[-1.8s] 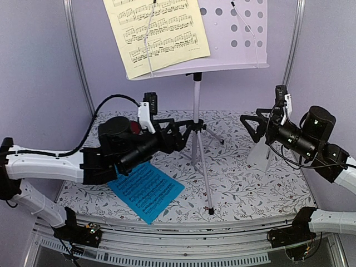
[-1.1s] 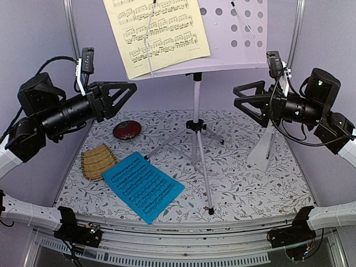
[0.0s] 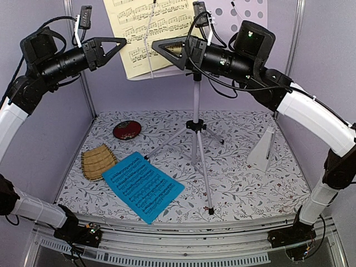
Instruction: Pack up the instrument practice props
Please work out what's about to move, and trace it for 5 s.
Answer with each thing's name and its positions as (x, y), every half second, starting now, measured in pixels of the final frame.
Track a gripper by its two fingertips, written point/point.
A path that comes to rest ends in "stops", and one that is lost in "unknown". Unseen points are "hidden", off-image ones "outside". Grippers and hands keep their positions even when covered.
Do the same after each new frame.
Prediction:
yellow sheet music: (155, 27) (155, 27) (156, 26) (153, 25) (105, 31) (99, 85) (104, 133) (133, 156) (146, 165) (157, 174) (165, 176)
robot's left gripper: (124, 41)/(125, 41) (121, 38)/(123, 38) (123, 34)/(123, 34) (120, 32)/(120, 32) (80, 44)/(80, 44) (79, 92)/(79, 92) (87, 114)/(87, 114) (117, 135)/(117, 135) (137, 162)/(137, 162) (135, 163)/(135, 163) (134, 160)/(134, 160)
robot's right gripper: (153, 45)/(159, 46) (142, 32)/(149, 35) (140, 23)/(144, 26) (139, 26)/(139, 26) (139, 26)/(139, 26) (138, 27)/(140, 28) (146, 47)/(154, 45) (191, 46)/(198, 38) (221, 76)/(233, 67) (216, 90)/(232, 80) (215, 97)/(233, 86)

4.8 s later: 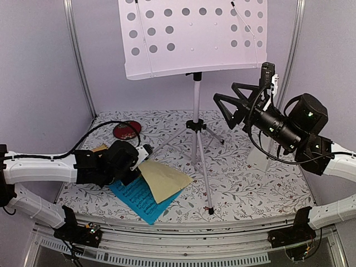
yellow sheet music: (163, 179) (165, 176) (166, 179) (167, 189) stops
white perforated tripod music stand: (195, 51) (195, 51) (195, 51) (195, 51) (195, 51) (195, 51) (194, 51) (200, 52) (205, 52) stops
robot's left gripper: (134, 164)/(134, 164) (134, 157)/(134, 157) (133, 162)/(136, 181) (147, 161)/(156, 188) (185, 158)/(199, 163) (195, 147)/(207, 149) (203, 149)/(205, 149) (204, 152)/(206, 153) stops
robot's right gripper: (215, 96)/(232, 85) (215, 96)/(233, 86) (216, 106)/(234, 96) (229, 117)/(245, 112) (221, 127)/(229, 132) (212, 126)/(216, 132) (208, 125)/(210, 129) (208, 125)/(210, 129) (211, 128)/(212, 131) stops

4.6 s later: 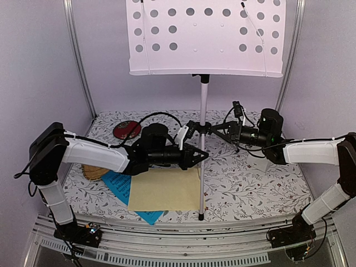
robot's left gripper: (205, 154)/(207, 155) (205, 154)/(207, 155) (205, 154)/(207, 155) (206, 153)/(208, 154) (203, 151)/(209, 158) (197, 150)/(207, 156) (198, 152)/(207, 156) (201, 151)/(208, 155) (204, 152)/(206, 154) stops
robot's right gripper: (212, 129)/(213, 130) (213, 129)/(214, 128) (213, 128)/(213, 127) (214, 129)/(215, 126) (226, 122)/(246, 104) (227, 127)/(236, 126) (219, 127)/(221, 138) (212, 124)/(212, 137) (210, 125)/(209, 133) stops

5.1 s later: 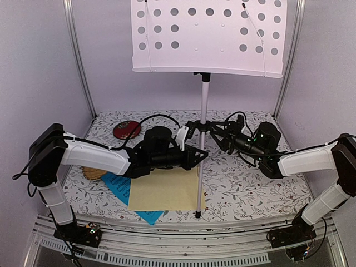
robot's right gripper: (212, 123)/(211, 131) (213, 121)/(212, 131) (214, 126)/(213, 138) (212, 124)/(211, 133) (210, 128)/(210, 129) (209, 128)/(208, 130) (210, 130)/(210, 131) (212, 130)/(214, 128) (213, 129)/(217, 123) (229, 123)/(246, 111) (223, 124)/(227, 134)

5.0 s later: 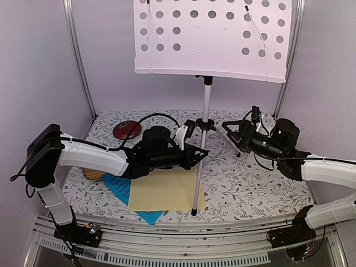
robot's right gripper: (223, 124)/(228, 134) (218, 121)/(219, 134) (214, 123)/(214, 132) (213, 126)/(213, 129) (213, 128)/(213, 129) (212, 128)/(214, 126) (210, 126)/(210, 124) (219, 124)/(228, 114) (221, 129)/(233, 119) (213, 130)/(214, 137) (209, 125)/(209, 129)

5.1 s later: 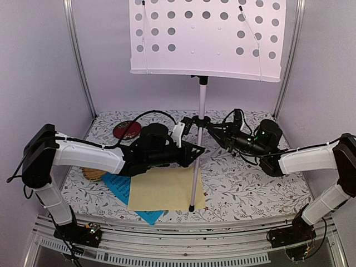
white perforated tripod music stand: (205, 53) (205, 53) (206, 54) (206, 54) (206, 54) (206, 54) (206, 54) (208, 53) (214, 46) (220, 53) (221, 63)
robot's left gripper: (200, 149)/(202, 150) (200, 149)/(202, 150) (201, 149)/(203, 150) (201, 149)/(203, 150) (201, 149)/(203, 150) (201, 149)/(203, 150) (201, 149)/(203, 150) (201, 148)/(203, 149) (210, 131)/(213, 132) (216, 137)/(218, 139) (223, 147)/(226, 150)
robot's right gripper: (209, 126)/(209, 129) (210, 124)/(210, 127) (211, 124)/(212, 125) (216, 126)/(227, 116) (222, 107)/(225, 103) (203, 95)/(203, 90) (200, 89)/(199, 83) (200, 86)/(199, 84) (206, 83)/(206, 81) (211, 91)/(211, 89) (217, 105)/(217, 101)

